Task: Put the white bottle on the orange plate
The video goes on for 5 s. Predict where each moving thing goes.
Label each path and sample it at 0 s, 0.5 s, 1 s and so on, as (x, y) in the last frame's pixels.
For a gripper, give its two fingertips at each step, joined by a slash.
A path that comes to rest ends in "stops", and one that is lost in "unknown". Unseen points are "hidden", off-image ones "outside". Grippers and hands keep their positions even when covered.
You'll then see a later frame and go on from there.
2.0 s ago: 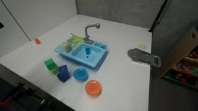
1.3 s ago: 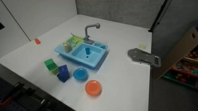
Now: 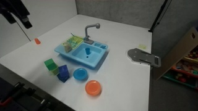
gripper: (28, 28)/(14, 24) (42, 35)/(29, 30) (53, 38)/(42, 33) (61, 40)/(50, 36) (63, 41)/(53, 37) (63, 42)/(53, 38) (66, 43)/(56, 39) (68, 45)/(59, 41) (70, 46)/(61, 43) (69, 46)/(63, 44) (69, 44)/(66, 42)

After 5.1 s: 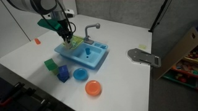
white bottle: (68, 44) (73, 39) (83, 41) (95, 47) (102, 56) (101, 63) (101, 66) (103, 68) (104, 70) (101, 74) (98, 79)
gripper: (69, 43)/(66, 41) (72, 36)/(69, 35) (83, 39)/(80, 37) (96, 45)/(93, 43) (104, 55)/(100, 53) (104, 64)/(101, 61) (101, 62)/(99, 59) (104, 66)/(101, 63) (105, 69)/(102, 66) (102, 73)/(100, 69) (97, 80)/(95, 75)

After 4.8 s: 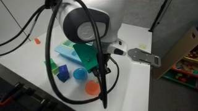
white bottle: (98, 78) (96, 80) (94, 83) (92, 85) stops
gripper: (99, 77)/(97, 72) (96, 83)/(94, 78) (94, 85)/(91, 80) (93, 85)/(90, 80) (93, 86)/(91, 82) (93, 87)/(90, 83) (94, 89)/(89, 80) (98, 87)/(90, 75) (100, 73)/(91, 64) (94, 61)/(85, 53) (89, 46)/(78, 40)

